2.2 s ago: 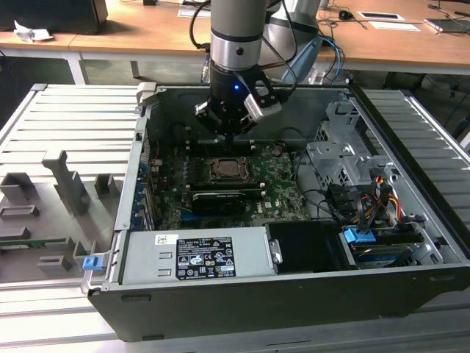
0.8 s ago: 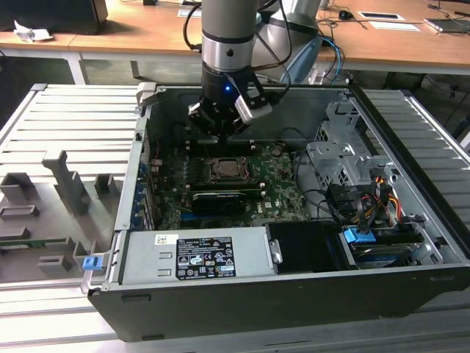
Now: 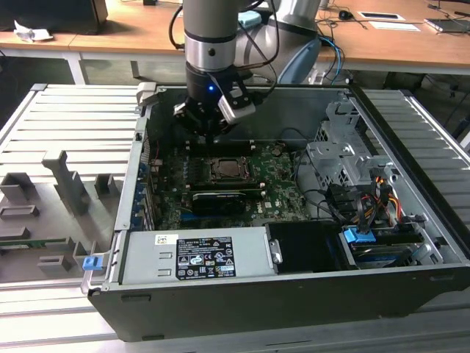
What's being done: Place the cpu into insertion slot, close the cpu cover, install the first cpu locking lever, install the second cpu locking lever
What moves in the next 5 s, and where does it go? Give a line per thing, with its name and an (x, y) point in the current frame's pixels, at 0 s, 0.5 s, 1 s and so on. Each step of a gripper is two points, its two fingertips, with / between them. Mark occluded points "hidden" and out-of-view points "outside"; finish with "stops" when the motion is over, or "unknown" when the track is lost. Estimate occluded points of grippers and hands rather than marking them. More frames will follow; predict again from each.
gripper: (210, 152)/(210, 152) (198, 151)/(197, 151) (195, 152)/(194, 152) (191, 150)/(190, 150) (189, 147)/(189, 147) (190, 145)/(190, 145) (193, 145)/(192, 145) (195, 144)/(194, 144) (197, 144)/(197, 144) stops

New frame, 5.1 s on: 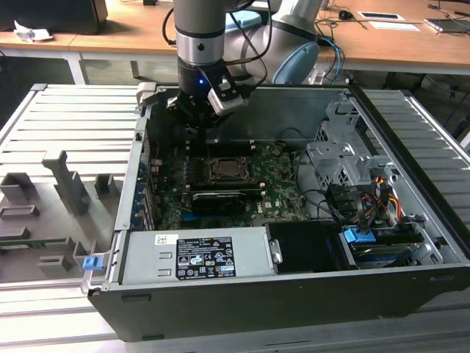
metal CPU locking lever: (208, 145) (209, 145) (210, 144) (211, 144) (212, 144) (221, 149) (225, 151) stops
gripper: (201, 144)/(201, 144) (202, 144)/(202, 144) (204, 144)/(204, 144) (205, 144)/(205, 144) (207, 144)/(207, 144) (209, 144)/(209, 144) (211, 144)/(211, 144) (214, 144)/(214, 144) (216, 144)/(215, 144) (218, 144)/(218, 144) (219, 142)/(219, 142)

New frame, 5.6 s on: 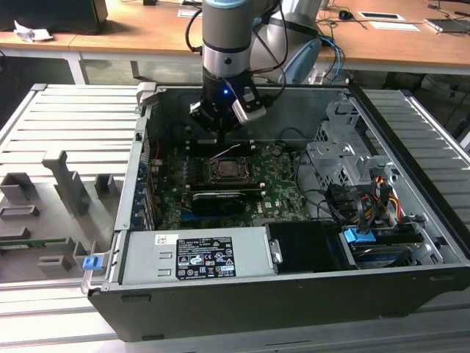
gripper: (220, 145)/(220, 145) (222, 148)/(222, 148) (224, 149)/(223, 149) (226, 150)/(226, 150) (228, 151)/(227, 151) (229, 152)/(229, 152) (230, 153)/(230, 153) (232, 154)/(232, 154) (234, 154)/(234, 154) stops

